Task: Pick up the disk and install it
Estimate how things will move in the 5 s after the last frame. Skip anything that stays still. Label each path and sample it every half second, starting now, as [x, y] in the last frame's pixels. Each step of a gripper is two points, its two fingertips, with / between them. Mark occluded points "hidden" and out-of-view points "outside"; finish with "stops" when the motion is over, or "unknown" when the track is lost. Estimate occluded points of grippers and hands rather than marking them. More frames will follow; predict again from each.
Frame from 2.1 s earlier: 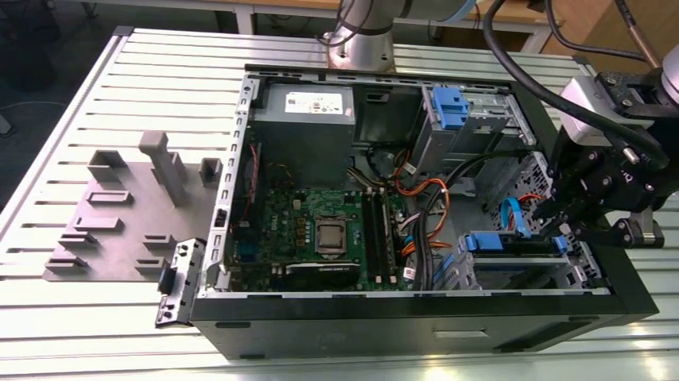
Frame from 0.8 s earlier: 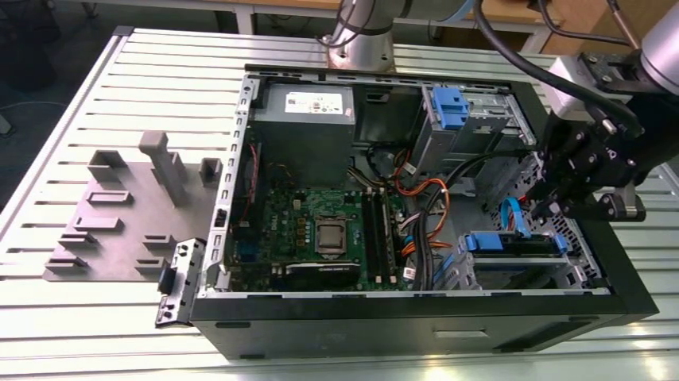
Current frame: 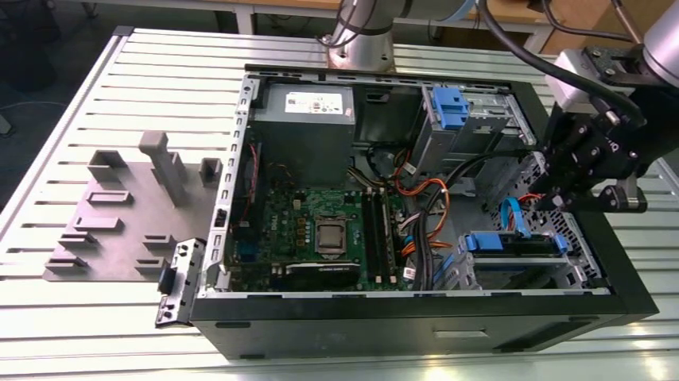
black robot gripper: [529, 189]/[536, 206] [533, 190]/[539, 206] [535, 191]/[541, 207] [537, 192]/[542, 207] [537, 192]/[542, 207] [537, 192]/[542, 207] [536, 194]/[540, 206] [535, 195]/[539, 205] [535, 196]/[537, 205] [534, 199]/[536, 207] [534, 205]/[536, 212]

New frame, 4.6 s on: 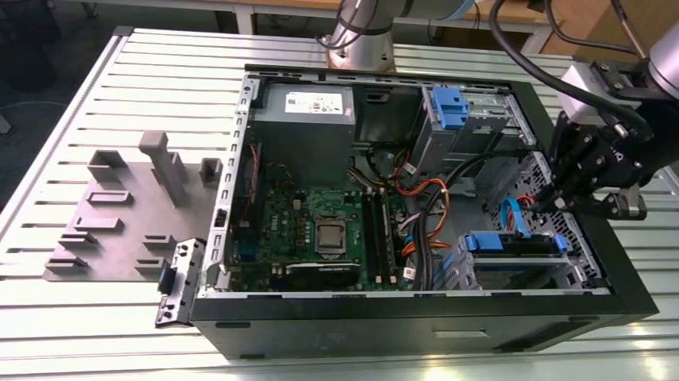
red and orange power cable: [523, 208] [523, 211] [523, 213] [524, 215] [524, 216] [525, 217] stops
black robot gripper: [534, 200]/[536, 207] [534, 206]/[537, 213] [535, 211]/[537, 219] [536, 216]/[538, 223] [536, 218]/[538, 225] [537, 220]/[539, 228] [538, 222]/[540, 229] [539, 222]/[541, 230] stops

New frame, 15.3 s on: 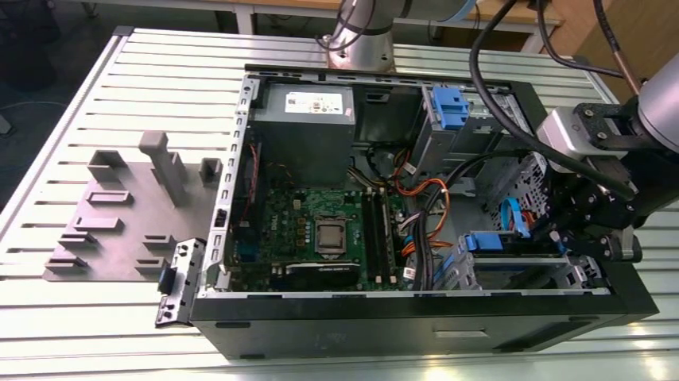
black robot gripper: [527, 233]/[529, 237] [527, 233]/[529, 237] [527, 233]/[529, 238] [526, 234]/[528, 238] [526, 234]/[528, 239] [527, 234]/[529, 238] [529, 229]/[531, 234] [533, 224]/[535, 228] [537, 218]/[539, 222] stops

